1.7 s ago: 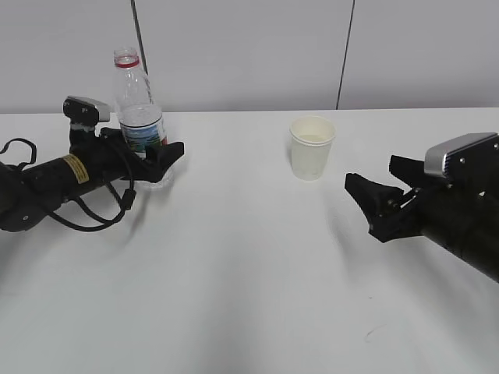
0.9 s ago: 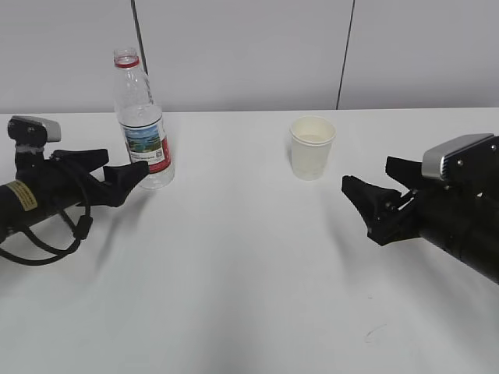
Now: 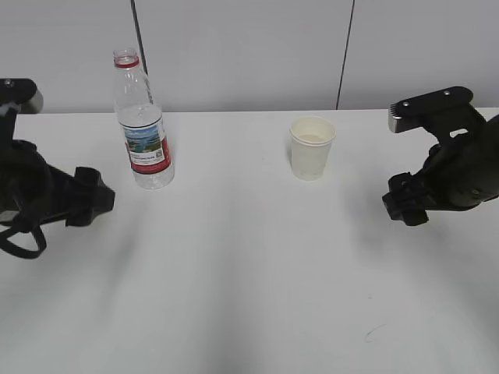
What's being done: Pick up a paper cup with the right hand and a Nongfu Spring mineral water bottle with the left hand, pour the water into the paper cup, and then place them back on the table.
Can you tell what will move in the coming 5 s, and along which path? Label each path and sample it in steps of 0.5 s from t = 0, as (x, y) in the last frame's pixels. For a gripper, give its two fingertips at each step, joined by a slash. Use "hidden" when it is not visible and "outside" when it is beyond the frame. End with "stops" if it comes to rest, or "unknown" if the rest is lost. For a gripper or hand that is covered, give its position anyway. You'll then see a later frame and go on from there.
robot's left gripper: (52, 196)/(98, 199) (21, 247)/(68, 262) outside outside stops
robot's right gripper: (395, 209)/(438, 195) (387, 231)/(427, 214) (475, 178)/outside outside outside stops

